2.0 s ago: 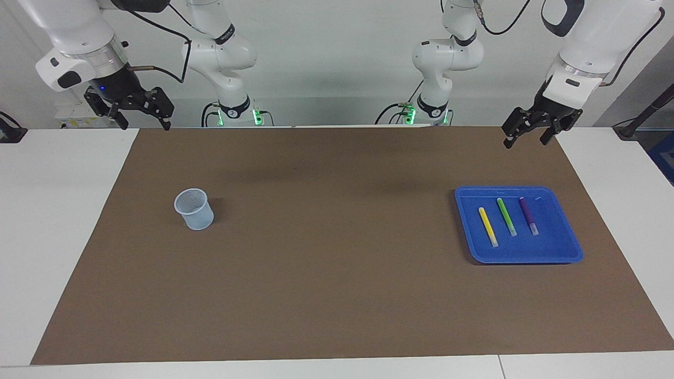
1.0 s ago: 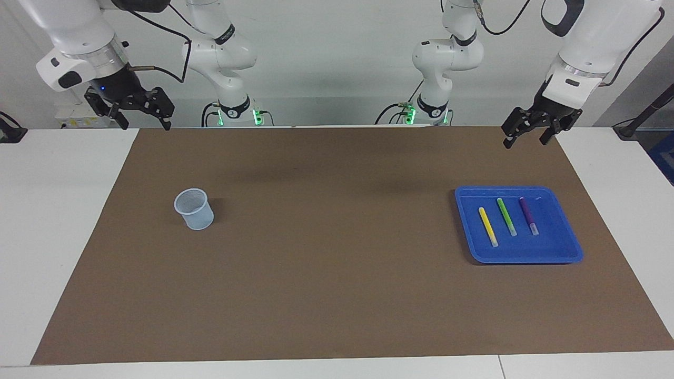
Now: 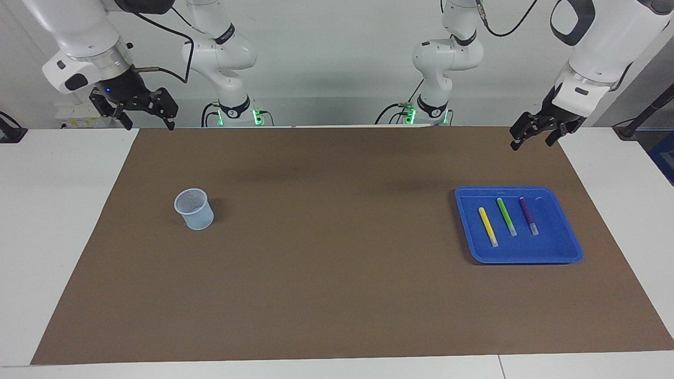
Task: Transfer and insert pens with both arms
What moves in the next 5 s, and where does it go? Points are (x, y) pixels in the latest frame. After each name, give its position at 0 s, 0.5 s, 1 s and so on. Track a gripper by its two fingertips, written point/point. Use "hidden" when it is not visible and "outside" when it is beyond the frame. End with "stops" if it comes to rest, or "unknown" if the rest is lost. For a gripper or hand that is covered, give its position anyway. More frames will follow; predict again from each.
robot's left gripper: (516, 147)/(548, 143) (510, 159)/(541, 155) (505, 173)/(535, 171) (502, 195)/(531, 193) (499, 214)/(528, 211) (497, 228)/(524, 227) (496, 239)/(522, 237) (493, 242)/(520, 241) (491, 245)/(518, 244) (487, 244)/(511, 242) (486, 244)/(508, 242)
robot's right gripper: (131, 127)/(170, 127) (139, 127)/(178, 127) (145, 129)/(183, 127) (155, 134)/(192, 132) (168, 142)/(204, 139) (174, 150)/(210, 146) (180, 152)/(215, 148) stops

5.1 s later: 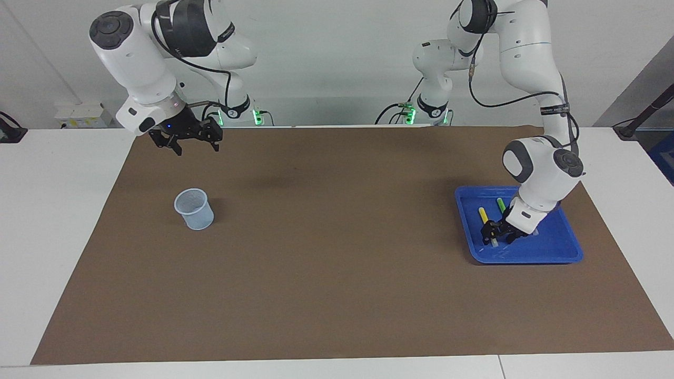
yellow pen: (488, 226) (488, 226) (489, 226) (489, 226) (489, 226) (492, 221) (497, 214) (494, 218) (500, 227) (500, 240) (449, 245)
robot's left gripper: (486, 244)/(508, 242) (490, 245)/(503, 244) (493, 245)/(499, 245) (493, 245)/(498, 245) (493, 244)/(498, 244) (495, 241)/(500, 240) (504, 233)/(509, 233) (509, 237)/(512, 235) (523, 244)/(523, 241) (522, 255)/(519, 251) (473, 256)/(469, 251)
robot's right gripper: (181, 153)/(216, 149) (182, 153)/(216, 149) (182, 153)/(216, 149) (184, 153)/(219, 149) (184, 153)/(219, 149) (184, 153)/(219, 149) (184, 153)/(219, 149) (187, 153)/(221, 148) (191, 155)/(224, 145) (209, 161)/(238, 141) (226, 169)/(251, 144)

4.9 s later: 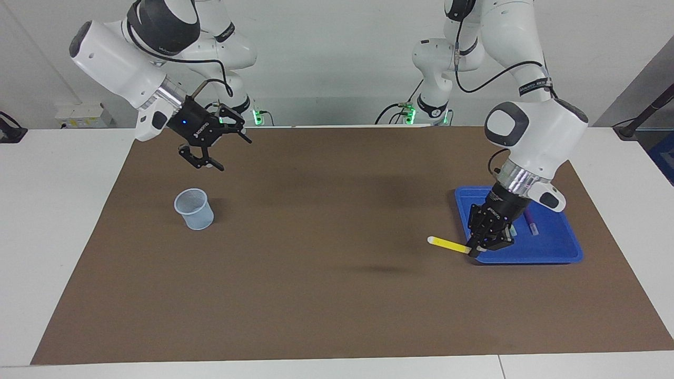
yellow pen: (452, 245) (434, 245) (417, 234) (402, 213) (398, 198) (393, 190) (394, 190) (396, 191) (394, 190) (390, 186) (385, 183)
robot's left gripper: (477, 256)/(474, 251) (452, 254)/(448, 249) (439, 244)/(434, 239) (418, 218)/(413, 215) (411, 198)/(406, 194) (409, 197)/(405, 194) (409, 197)/(405, 194) (409, 197)/(404, 194) (410, 197)/(404, 194) (403, 194)/(398, 190) (398, 188)/(393, 185)
robot's right gripper: (223, 167)/(248, 142) (258, 173)/(283, 149) (282, 183)/(307, 165) (295, 186)/(319, 171) (302, 184)/(326, 169) (314, 177)/(338, 165) (304, 177)/(333, 164) (325, 194)/(351, 186) (360, 184)/(385, 175) (371, 200)/(397, 191) (380, 197)/(407, 188)

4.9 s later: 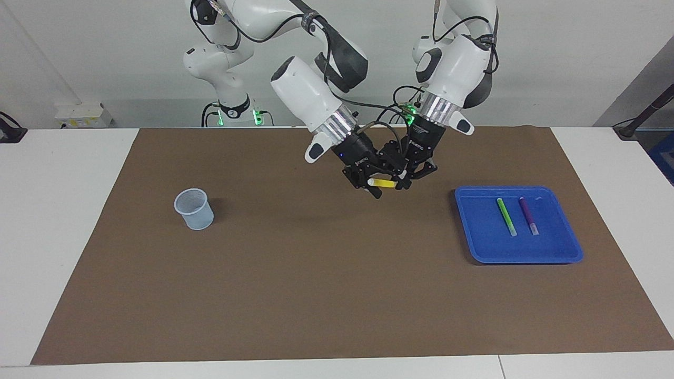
yellow pen: (385, 183) (383, 182) (382, 177) (381, 176) (377, 173) (375, 171) (374, 170) stops
robot's left gripper: (398, 189)/(393, 185) (397, 186)/(392, 183) (396, 183)/(391, 180) (395, 181)/(390, 178) (392, 180)/(388, 177) (389, 177)/(384, 173) (389, 177)/(385, 173) (389, 175)/(385, 172) stops
robot's right gripper: (380, 197)/(408, 188) (372, 196)/(401, 186) (357, 179)/(386, 168) (348, 183)/(377, 173) (342, 180)/(372, 169) (343, 178)/(373, 166) (348, 174)/(373, 165) (350, 173)/(371, 166) (352, 173)/(369, 167) (355, 173)/(368, 168) (358, 171)/(367, 168)

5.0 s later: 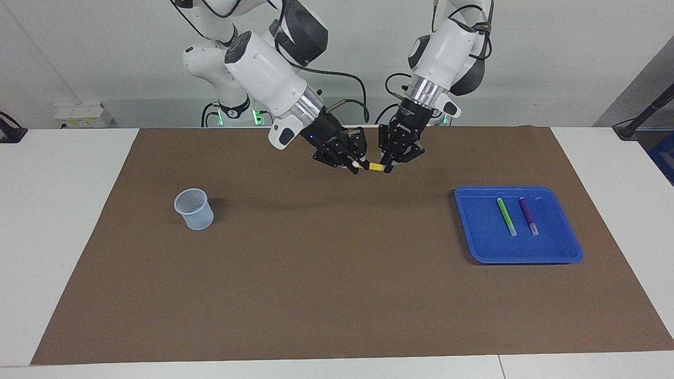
yellow pen: (371, 166) (371, 165) (371, 165) (370, 166) (344, 173) (289, 180) (249, 186) (223, 193) (196, 199) (194, 200) (196, 214)
robot's left gripper: (387, 172)/(382, 169) (386, 171)/(382, 168) (386, 171)/(381, 168) (391, 172)/(379, 163) (401, 172)/(377, 156) (408, 175)/(394, 161) (433, 177)/(436, 164) (454, 171)/(469, 162) (466, 172)/(487, 168) (475, 179)/(499, 179) (491, 191)/(515, 191)
robot's right gripper: (358, 171)/(367, 168) (361, 171)/(367, 169) (361, 171)/(367, 169) (360, 172)/(365, 170) (343, 179)/(349, 177) (286, 189)/(292, 186) (229, 194)/(235, 191) (194, 206)/(200, 202) (194, 204)/(200, 200) (194, 204)/(199, 201) (180, 206)/(204, 191)

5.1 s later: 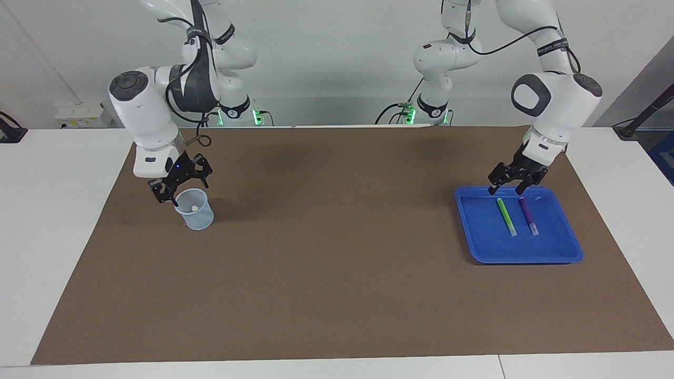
robot's left gripper: (492, 193)/(517, 193) (501, 205)/(527, 203) (508, 217)/(533, 215) (511, 227)/(534, 225) (507, 232)/(531, 231) (506, 235)/(528, 233) (508, 235)/(526, 234) (508, 236)/(524, 235) (514, 237)/(520, 237) stops
robot's right gripper: (178, 205)/(204, 189) (172, 197)/(203, 179) (202, 184)/(236, 168) (245, 169)/(277, 161) (256, 165)/(286, 162) (249, 168)/(277, 170) (252, 170)/(275, 177) stops

